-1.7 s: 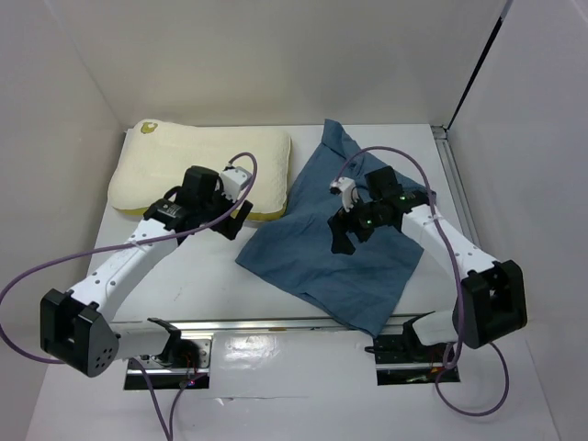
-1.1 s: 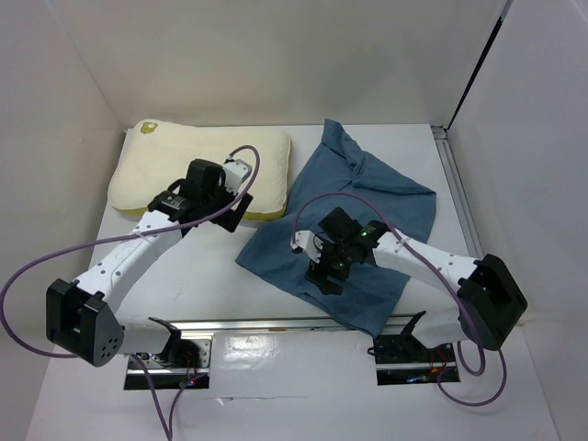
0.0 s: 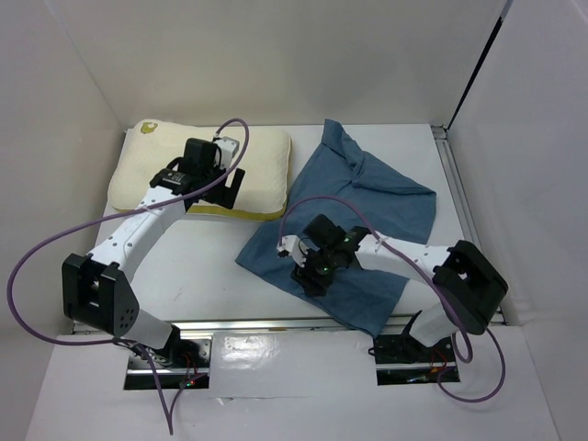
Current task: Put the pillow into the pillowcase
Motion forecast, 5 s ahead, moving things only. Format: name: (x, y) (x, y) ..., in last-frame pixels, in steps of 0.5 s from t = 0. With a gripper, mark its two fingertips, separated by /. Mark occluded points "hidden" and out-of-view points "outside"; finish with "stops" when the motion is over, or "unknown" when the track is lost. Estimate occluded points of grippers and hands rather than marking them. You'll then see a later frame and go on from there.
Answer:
cream pillow with yellow band: (202, 170) (202, 170) (202, 170) (202, 170) (202, 170) (202, 170) (202, 170) (202, 170) (203, 169) (205, 171) (213, 193)
robot's left gripper: (203, 187)/(231, 198) (201, 188)/(229, 198) (201, 188)/(229, 199) (202, 189)/(230, 199) (205, 190)/(233, 200) (209, 190)/(236, 200) (228, 161)/(251, 175) (241, 153)/(248, 176) (247, 171)/(250, 183) (248, 172)/(248, 172) (234, 172)/(234, 172)
robot's right gripper: (307, 296)/(311, 282) (304, 295)/(308, 281) (304, 297)/(308, 284) (308, 288)/(308, 288) (314, 228)/(314, 228) (337, 215)/(337, 215) (336, 218)/(336, 218) (336, 220)/(336, 220) (338, 224)/(338, 224) (335, 220)/(335, 220) (328, 214)/(328, 214)

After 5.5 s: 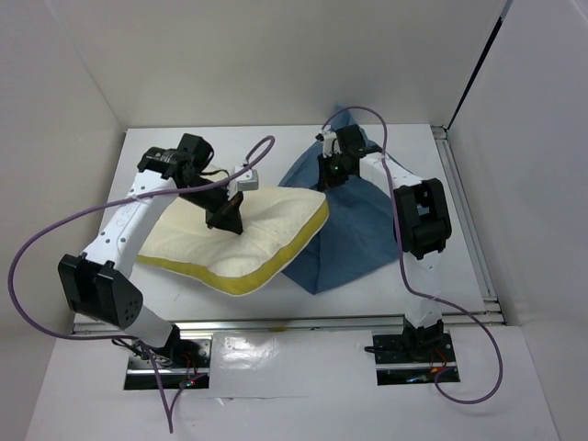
cream pillow with yellow band: (226, 232) (230, 234) (232, 232) (233, 227) (228, 205) (228, 184) (236, 182) stops
blue pillowcase: (345, 209) (348, 204) (352, 201) (355, 198) (353, 194) (351, 192) (352, 188) (354, 181) (355, 180) stops
robot's left gripper: (243, 230)/(243, 230) (246, 237)/(246, 237) (254, 240)/(254, 240) (266, 234)/(266, 234) (252, 210)/(252, 210) (250, 198)/(250, 198) (269, 196)/(269, 196) (269, 189)/(278, 192) (246, 183)/(263, 199) (255, 225)/(257, 254) (268, 208)/(273, 236)
robot's right gripper: (319, 188)/(319, 188) (349, 168)/(349, 168) (336, 168)/(336, 168) (330, 166)/(330, 166) (334, 206)/(334, 206) (326, 207)/(326, 207) (301, 201)/(302, 200) (305, 204)/(323, 191) (325, 228)/(341, 209) (330, 235)/(346, 214) (327, 232)/(344, 214)

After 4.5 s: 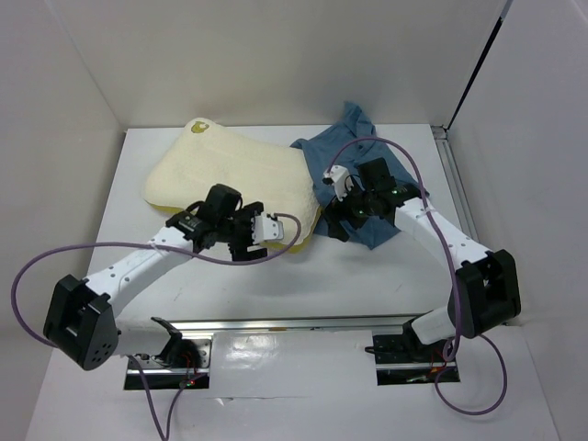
robot's left gripper: (256, 225)/(258, 253) (269, 208)/(275, 236) (281, 221)/(283, 234) (283, 220)/(283, 220) (275, 199)/(275, 199) (274, 186)/(274, 186) (273, 189)/(273, 189) stops
robot's right gripper: (329, 234)/(346, 214) (326, 232)/(344, 214) (329, 229)/(348, 214) (334, 223)/(355, 210) (340, 214)/(345, 213) (328, 213)/(340, 211) (324, 201)/(343, 201) (327, 204)/(335, 205) (330, 207)/(330, 207) (325, 202)/(341, 204) (326, 199)/(336, 201)

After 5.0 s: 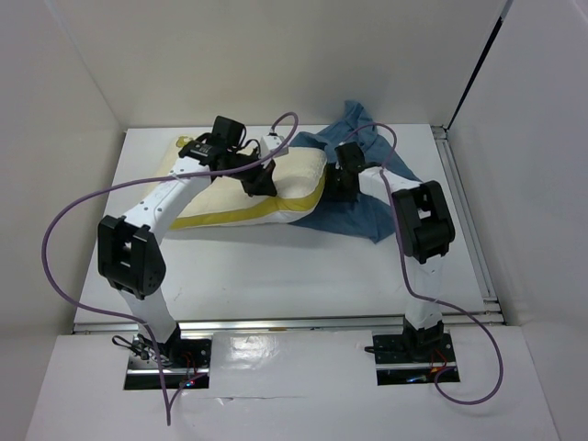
cream pillow with yellow band: (236, 184) (236, 183) (236, 183) (240, 181) (243, 181) (247, 180) (250, 175) (250, 172) stops
blue pillowcase: (356, 178) (355, 178) (355, 177) (357, 173) (359, 170) (364, 170) (365, 168) (362, 166) stops
robot's left gripper: (275, 192)/(275, 192) (275, 191)/(275, 191) (276, 191)/(276, 191) (280, 191)/(280, 191) (289, 191)/(289, 191) (294, 196)/(294, 196) (294, 196)/(294, 196) (293, 195)/(293, 195) (289, 196)/(289, 196) stops
robot's right gripper: (326, 199)/(334, 200) (329, 199)/(329, 199) (330, 200)/(330, 200) (320, 215)/(320, 215) (320, 219)/(320, 219) (313, 223)/(313, 223) (313, 222)/(323, 216) (344, 210)/(351, 210) (330, 192)/(336, 192) (330, 194)/(336, 194) (326, 196)/(338, 198)

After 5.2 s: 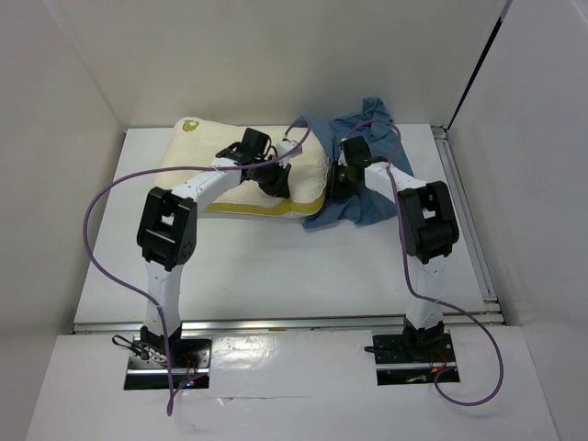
cream pillow with yellow band: (247, 170) (247, 170) (247, 169) (247, 169) (252, 174) (254, 178) (254, 178) (254, 178) (254, 179) (241, 195) (241, 196)
blue pillowcase: (358, 166) (357, 166) (355, 167) (354, 167) (354, 166) (357, 168) (359, 171) (359, 171) (359, 171) (362, 191) (362, 193)
robot's left gripper: (287, 195)/(287, 195) (287, 194)/(287, 194) (289, 193)/(289, 193) (295, 188)/(295, 188) (304, 198)/(304, 198) (303, 200)/(309, 202) (282, 173)/(296, 181) (266, 165)/(282, 176) (261, 167)/(277, 178) (249, 157)/(267, 164) (252, 162)/(270, 168)
robot's right gripper: (328, 197)/(332, 197) (325, 194)/(325, 194) (326, 191)/(326, 191) (304, 184)/(304, 184) (298, 179)/(298, 179) (305, 184)/(313, 185) (323, 178)/(338, 180) (316, 146)/(331, 146) (305, 143)/(320, 141) (299, 177)/(309, 173) (305, 176)/(305, 176)

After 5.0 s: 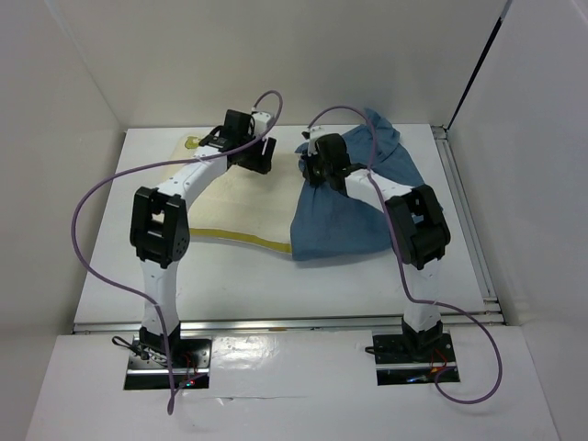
cream pillow with yellow band: (241, 196) (241, 192) (243, 193) (240, 208) (240, 216) (241, 218) (241, 218) (243, 218) (248, 215) (259, 194) (256, 195)
blue pillowcase: (362, 193) (362, 191) (363, 189) (362, 180) (358, 185) (357, 189) (357, 189) (357, 187) (357, 179) (363, 163) (364, 163)
robot's left gripper: (252, 162)/(270, 168) (268, 173)/(268, 173) (269, 175)/(269, 175) (268, 178)/(268, 178) (258, 179)/(277, 183) (262, 189)/(277, 211) (255, 241)/(257, 270) (260, 232)/(264, 258) (273, 237)/(273, 237) (282, 194)/(282, 194) (280, 198)/(280, 198)
robot's right gripper: (305, 176)/(305, 176) (304, 173)/(304, 173) (300, 171)/(300, 171) (285, 165)/(285, 165) (283, 180)/(297, 175) (333, 148)/(352, 145) (341, 184)/(359, 178) (344, 199)/(362, 194) (349, 225)/(366, 218) (352, 221)/(371, 214) (346, 198)/(365, 193)

